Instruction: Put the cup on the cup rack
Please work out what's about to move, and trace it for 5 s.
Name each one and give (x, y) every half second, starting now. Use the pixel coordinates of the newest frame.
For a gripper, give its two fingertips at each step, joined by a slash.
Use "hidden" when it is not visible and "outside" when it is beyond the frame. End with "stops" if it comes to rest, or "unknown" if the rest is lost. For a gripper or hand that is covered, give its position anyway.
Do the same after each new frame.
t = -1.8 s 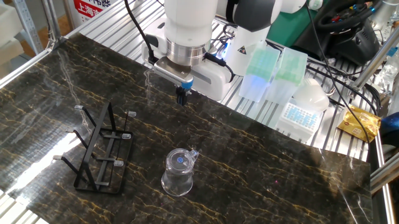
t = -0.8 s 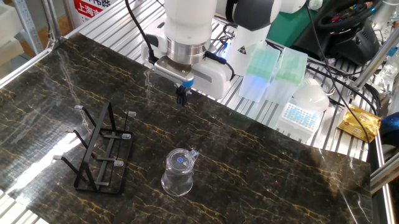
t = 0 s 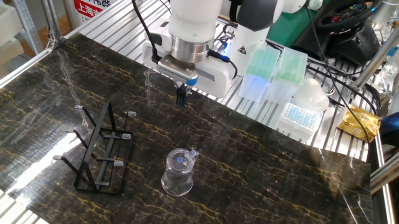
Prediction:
gripper: (182, 105)/(182, 105) (181, 106)/(181, 106) (183, 111)/(183, 111) (181, 117)/(181, 117) (183, 119)/(183, 119) (189, 125)/(189, 125) stops

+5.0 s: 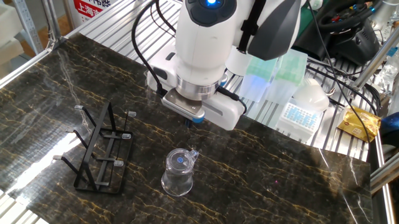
gripper: (189, 125)/(189, 125) (186, 128)/(186, 128) (187, 133)/(187, 133) (187, 141)/(187, 141) (182, 150)/(182, 150) (178, 153)/(178, 153) (178, 155)/(178, 155) (178, 155)/(178, 155) (178, 155)/(178, 155) (178, 155)/(179, 155) (164, 150)/(193, 165)

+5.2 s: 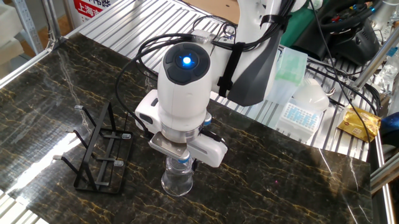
gripper: (164, 152)/(193, 167) (165, 154)/(193, 169) (166, 155)/(194, 170) (166, 156)/(194, 171) (166, 156)/(193, 171) (167, 157)/(194, 172) stops

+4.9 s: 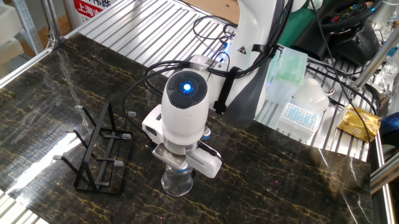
clear glass cup: (178, 172) (178, 172) (178, 172) (178, 172) (178, 172) (177, 171) (174, 162) (170, 152) (159, 151) (148, 150) (139, 149)
gripper: (168, 159)/(193, 175) (168, 159)/(193, 175) (168, 159)/(193, 175) (168, 159)/(193, 175) (168, 159)/(193, 175) (169, 157)/(191, 171) (167, 147)/(191, 163) (163, 136)/(187, 153) (152, 131)/(175, 149) (134, 128)/(156, 147) (131, 129)/(153, 148)

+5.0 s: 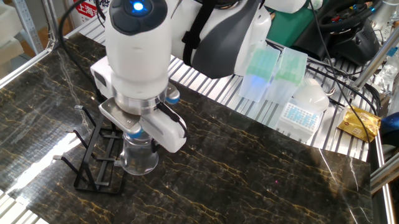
clear glass cup: (139, 149) (132, 151) (129, 154) (126, 156) (123, 159) (121, 162) (118, 165) (116, 168) (116, 171) stops
gripper: (131, 129)/(153, 148) (124, 131)/(147, 151) (121, 134)/(144, 154) (119, 137)/(142, 157) (116, 139)/(138, 158) (115, 142)/(136, 162) (114, 147)/(135, 166) (111, 148)/(131, 167) (111, 155)/(132, 173) stops

